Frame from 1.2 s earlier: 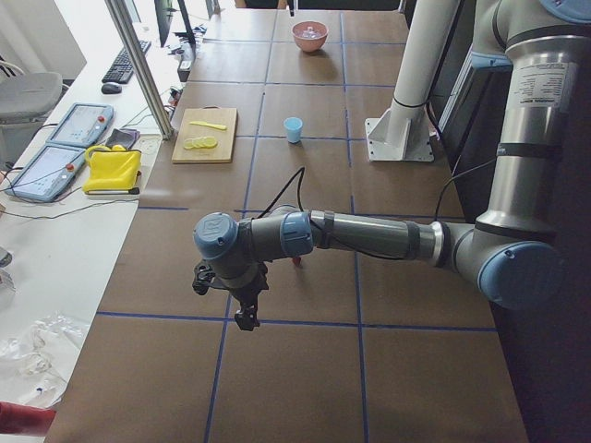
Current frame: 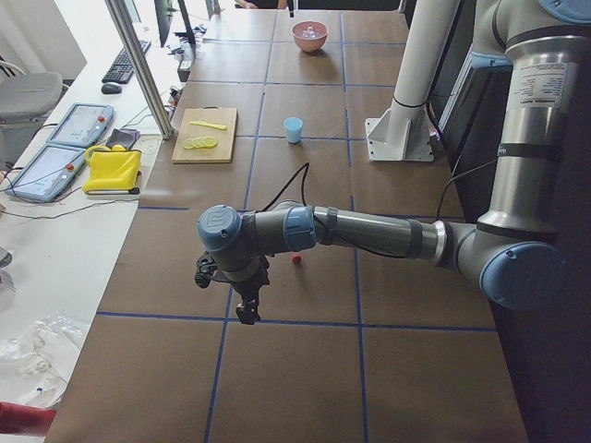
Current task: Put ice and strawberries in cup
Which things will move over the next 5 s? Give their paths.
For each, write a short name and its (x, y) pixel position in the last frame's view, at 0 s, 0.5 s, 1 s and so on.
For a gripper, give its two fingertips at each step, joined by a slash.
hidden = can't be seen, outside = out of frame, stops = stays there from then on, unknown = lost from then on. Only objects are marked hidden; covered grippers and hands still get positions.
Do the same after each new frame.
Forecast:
clear ice cube: hidden hidden hidden hidden hidden (309, 35) (309, 35) (310, 34) (308, 35) (298, 56) (288, 77)
right gripper: (292, 17)/(292, 14) (297, 22)/(300, 18) (302, 27)/(308, 22) (307, 32)/(316, 26) (308, 34)/(316, 28) (308, 36)/(316, 31) (308, 37)/(314, 33) (309, 36)/(312, 34) (307, 37)/(310, 35) (297, 58)/(300, 56) (286, 79)/(291, 77)

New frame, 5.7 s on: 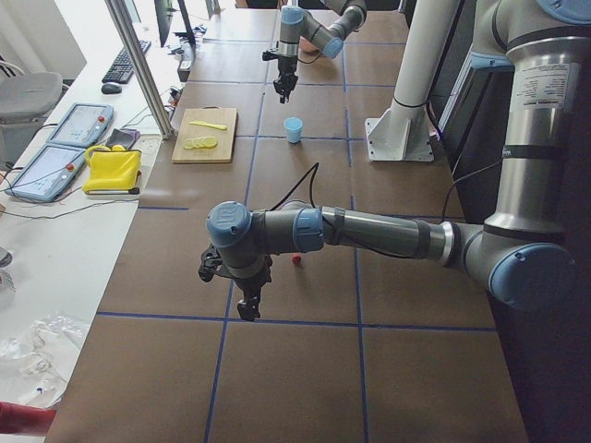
right gripper: (282, 103)/(286, 102) (287, 116)/(295, 112) (292, 93)/(298, 89) (296, 66)/(300, 62) (300, 39)/(303, 34) (308, 28)/(310, 24) (313, 26)/(309, 22) (313, 29)/(306, 24) (312, 31)/(305, 27) stops

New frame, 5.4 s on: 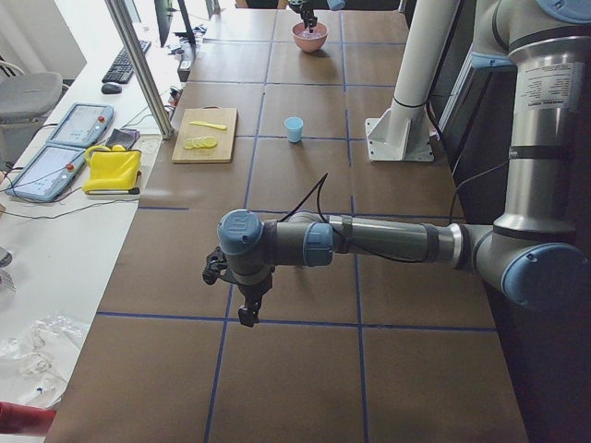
clear ice cube: (311, 33) (312, 30) (313, 27) (311, 32) (306, 47) (301, 61) (298, 80) (296, 99) (294, 113) hidden hidden
left gripper: (247, 326)/(254, 322) (247, 326)/(254, 322) (247, 327)/(254, 323) (247, 327)/(254, 323) (247, 327)/(254, 323) (247, 327)/(254, 323) (247, 327)/(255, 323) (248, 327)/(255, 323) (250, 325)/(257, 322) (255, 319)/(262, 315) (261, 313)/(268, 309)
right gripper: (312, 32)/(308, 31) (313, 29)/(310, 28) (314, 26)/(311, 25) (312, 33)/(310, 31) (307, 48)/(305, 45) (301, 63)/(301, 59) (298, 81)/(299, 78) (295, 100)/(298, 98) (292, 109)/(295, 107) (288, 82)/(291, 79) (284, 56)/(286, 52)

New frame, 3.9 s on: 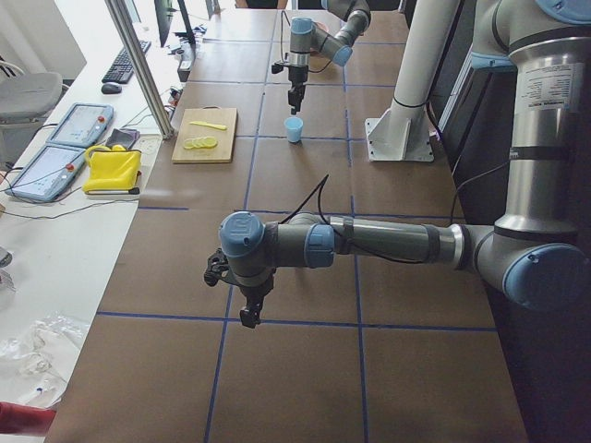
left gripper: (248, 327)/(256, 323) (254, 321)/(261, 317) (260, 315)/(267, 310) (266, 309)/(272, 304) (269, 308)/(275, 304) (274, 305)/(279, 300) stops
right gripper: (293, 114)/(296, 113) (289, 88)/(292, 85) (285, 62)/(287, 58) (281, 36)/(282, 31) (285, 26)/(286, 22) (295, 25)/(295, 22) (301, 27)/(301, 23) (300, 30)/(301, 25) (298, 32)/(300, 28) (301, 35)/(302, 30) (303, 35)/(303, 32)

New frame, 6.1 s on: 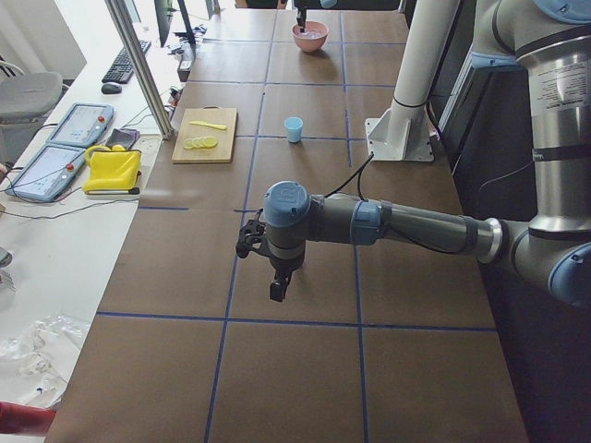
red strawberry: hidden hidden hidden hidden hidden (296, 259) (296, 259) (296, 259) (296, 259) (296, 259) (295, 240)
clear ice cube: (302, 31) (295, 41) (288, 51) hidden hidden hidden hidden hidden hidden hidden hidden
left gripper: (276, 301)/(282, 296) (275, 298)/(281, 293) (274, 295)/(280, 290) (276, 291)/(281, 287) (277, 288)/(282, 283) (279, 283)/(284, 278) (285, 277)/(290, 270) (291, 270)/(296, 262) (293, 267)/(297, 260) (294, 264)/(297, 260) (291, 232)/(296, 227)
right gripper: (302, 32)/(303, 30) (294, 42)/(296, 40) (287, 53)/(290, 51) (288, 76)/(292, 73) (288, 100)/(293, 96) (286, 107)/(293, 103) (281, 73)/(287, 70) (275, 40)/(282, 37) (274, 32)/(281, 29) stops

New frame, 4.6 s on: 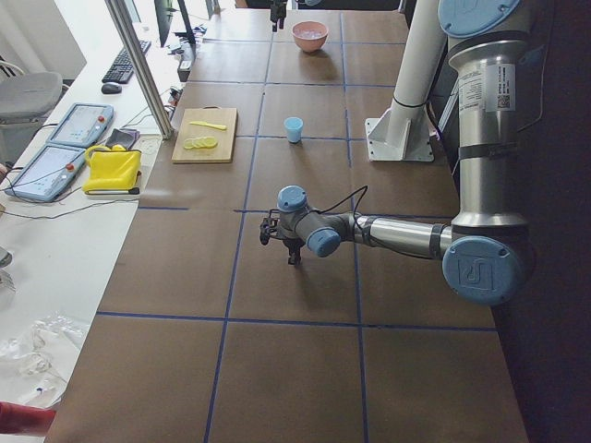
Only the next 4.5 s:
red strawberry: (296, 259) (295, 240) hidden hidden hidden hidden hidden hidden hidden hidden
left gripper: (294, 264)/(297, 260) (292, 223)/(296, 219) (294, 174)/(297, 170) (295, 124)/(297, 121) (295, 122)/(297, 118) (294, 123)/(297, 118) (272, 163)/(277, 161) (243, 218)/(251, 220) (230, 266)/(239, 268) (235, 307)/(244, 304)

